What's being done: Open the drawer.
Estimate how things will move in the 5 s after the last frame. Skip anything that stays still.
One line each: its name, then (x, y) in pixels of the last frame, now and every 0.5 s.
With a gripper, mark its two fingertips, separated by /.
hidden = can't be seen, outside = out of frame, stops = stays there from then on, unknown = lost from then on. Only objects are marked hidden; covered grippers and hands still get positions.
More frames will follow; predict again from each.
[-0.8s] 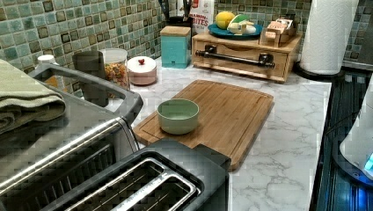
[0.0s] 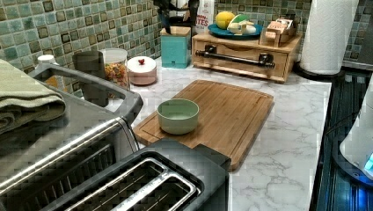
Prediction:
wooden drawer with dark metal handle: (246, 52) (246, 52) (246, 52) (246, 52) (246, 52) (246, 52) (246, 52) (246, 53) (245, 53) (245, 54) (241, 58)
black robot gripper: (169, 34)/(193, 30) (193, 45)/(207, 35) (212, 41)/(220, 30) (222, 38)/(228, 27) (220, 43)/(226, 31) (215, 56)/(222, 43) (223, 68)/(229, 55) (225, 75)/(231, 61) (224, 78)/(230, 64) (222, 81)/(229, 66) (216, 87)/(223, 72)

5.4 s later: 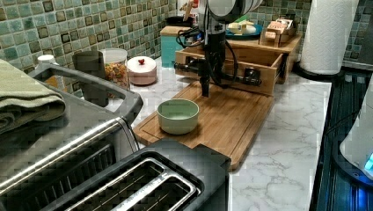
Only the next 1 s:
black robot gripper: (205, 97)/(214, 82) (200, 102)/(211, 86) (196, 101)/(214, 91)

